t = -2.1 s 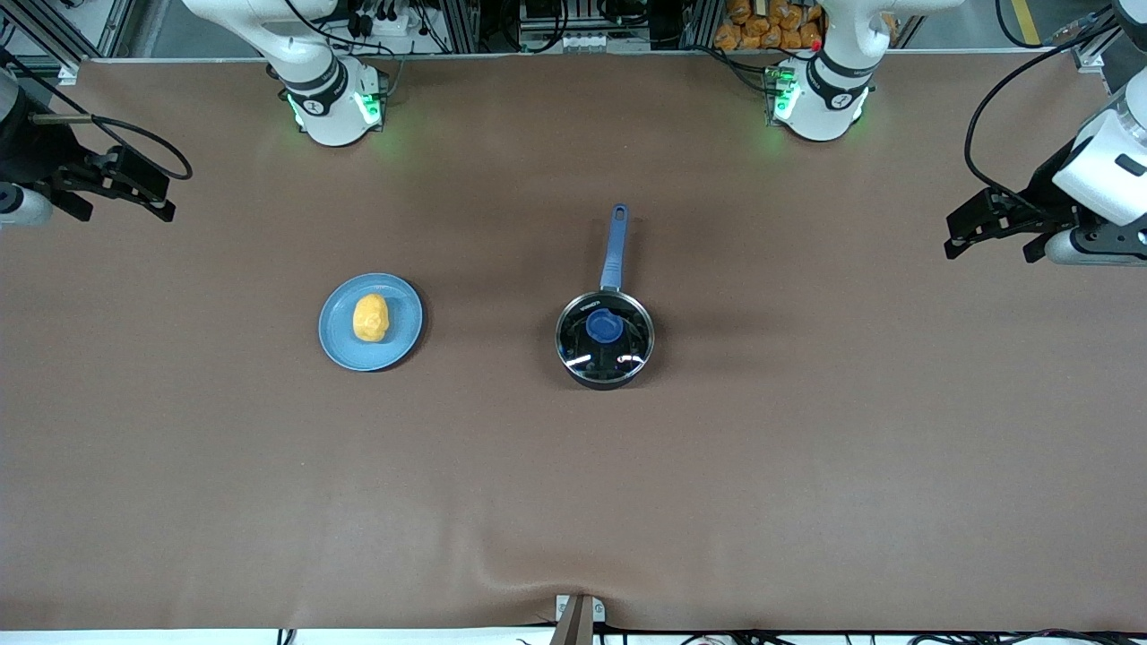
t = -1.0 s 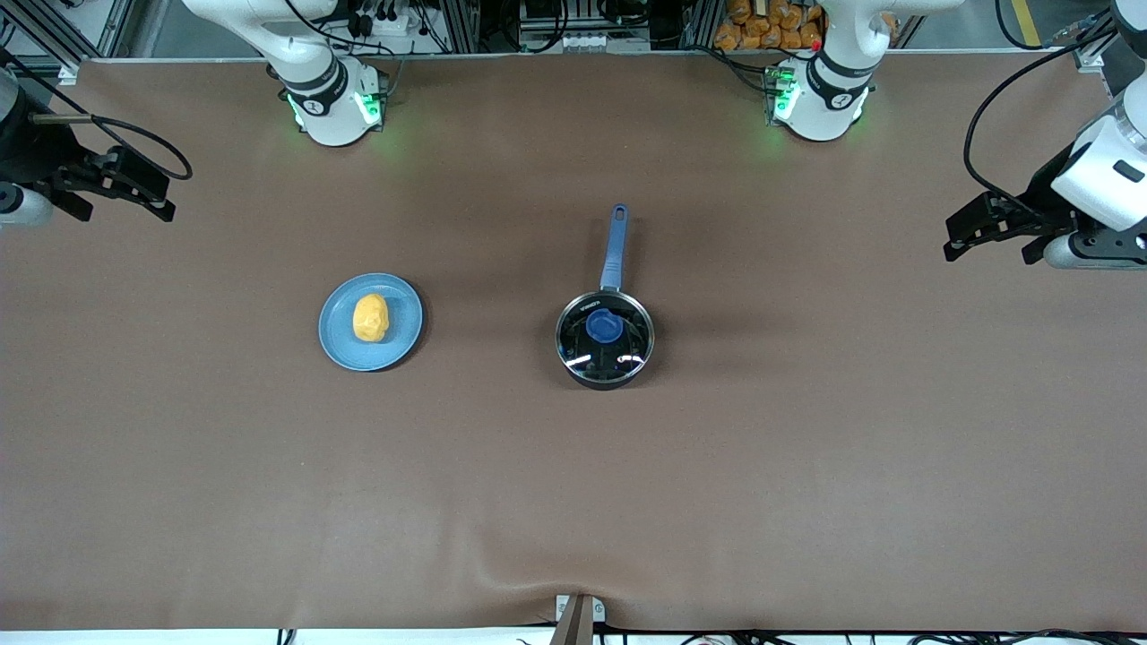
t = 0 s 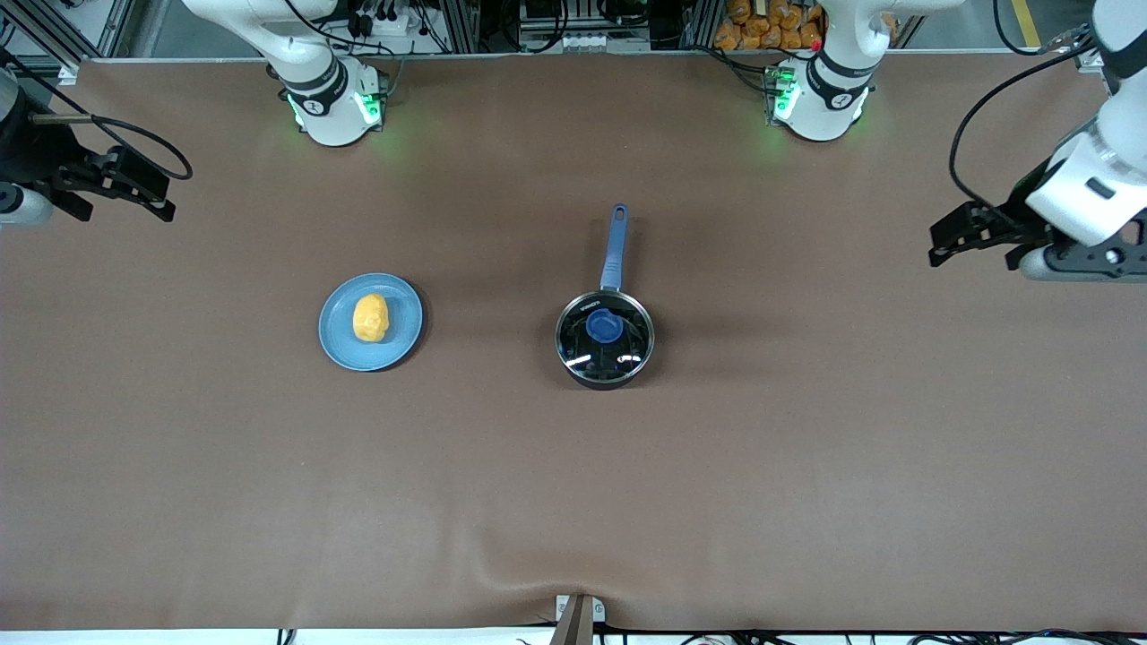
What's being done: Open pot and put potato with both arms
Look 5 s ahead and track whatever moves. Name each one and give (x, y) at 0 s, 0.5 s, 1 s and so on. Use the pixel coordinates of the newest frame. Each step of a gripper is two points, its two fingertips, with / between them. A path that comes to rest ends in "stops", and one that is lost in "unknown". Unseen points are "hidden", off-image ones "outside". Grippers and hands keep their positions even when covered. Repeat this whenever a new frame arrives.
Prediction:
glass lid with blue knob: (604, 337) (604, 337) (604, 337) (604, 337) (604, 337) (604, 337) (604, 337) (604, 337) (603, 335) (611, 331) (635, 324)
robot's left gripper: (935, 262)/(1006, 264) (835, 296)/(900, 292) (667, 325)/(723, 312) (616, 349)/(668, 335) (580, 341)/(630, 328) (580, 340)/(629, 327) (581, 340)/(629, 327) (572, 332)/(620, 320) (578, 334)/(623, 322) (594, 330)/(617, 324) (613, 321)/(637, 314)

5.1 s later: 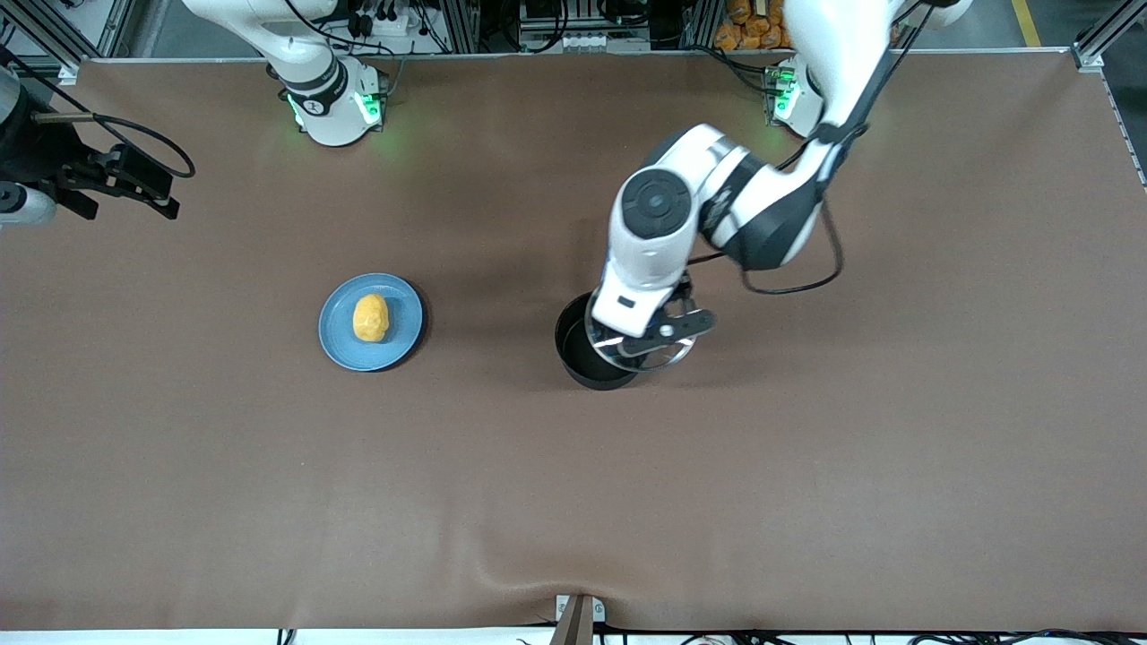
glass lid with blue knob: (642, 322) (757, 317) (859, 317) (880, 334) (853, 358) (830, 364) stops
yellow potato: (371, 319) (371, 319) (371, 319) (371, 319) (371, 319) (371, 319) (371, 319) (371, 319) (382, 325) (408, 337) (525, 345)
robot's left gripper: (630, 319)/(655, 310) (739, 315)/(766, 306) (846, 314)/(875, 307) (859, 333)/(886, 328) (843, 356)/(866, 353) (818, 361)/(839, 360) (825, 363)/(846, 361) (824, 364)/(847, 362) (815, 364)/(861, 361) (844, 364)/(895, 360) (902, 306)/(966, 300)
robot's right gripper: (98, 212)/(173, 212) (104, 218)/(178, 217) (148, 258)/(216, 258) (237, 304)/(296, 299) (299, 314)/(352, 314) (336, 313)/(383, 312) (343, 319)/(388, 317) (347, 317)/(386, 315) (356, 322)/(383, 320) (392, 338)/(423, 334) (512, 342)/(543, 343)

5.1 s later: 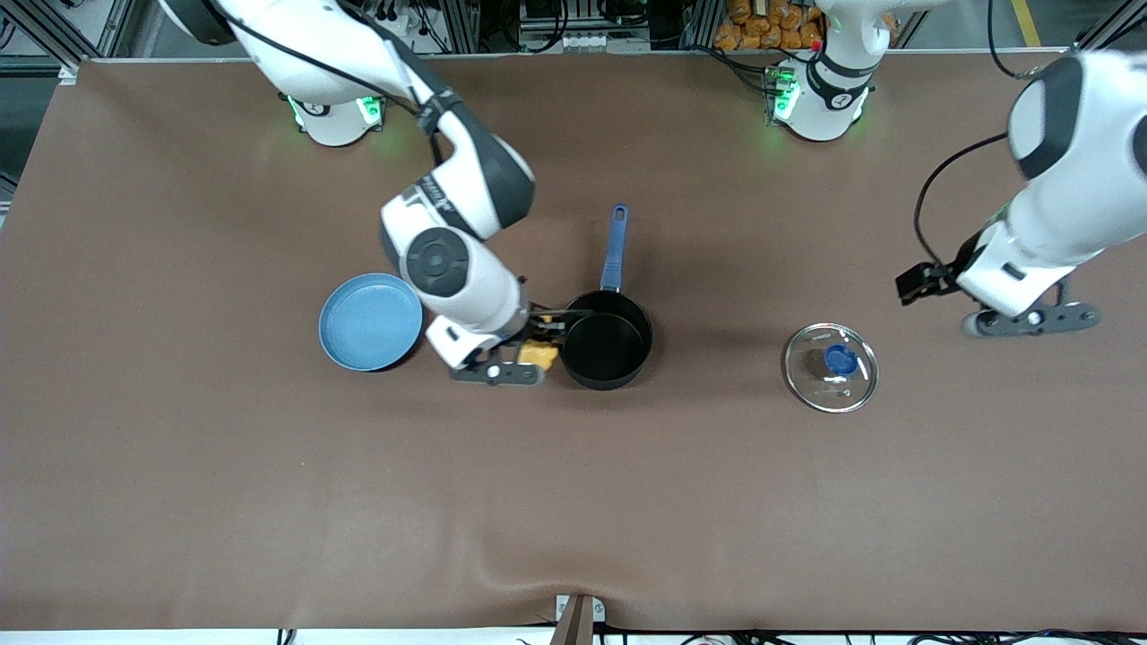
yellow potato: (538, 346) (593, 333) (606, 331) stops
robot's left gripper: (908, 299)/(973, 293) (953, 244)/(1027, 238) (956, 240)/(1031, 235) (953, 240)/(1028, 236) (955, 243)/(1029, 237) (955, 247)/(1031, 243) (971, 246)/(1047, 242) (955, 241)/(1031, 239) stops
robot's right gripper: (523, 340)/(554, 342) (580, 329)/(610, 330) (589, 328)/(618, 329) (598, 327)/(625, 328) (596, 330)/(626, 331) (587, 335)/(634, 336) (567, 332)/(620, 335) (438, 336)/(497, 349) (286, 343)/(352, 347) (167, 294)/(240, 300) (118, 218)/(196, 220)

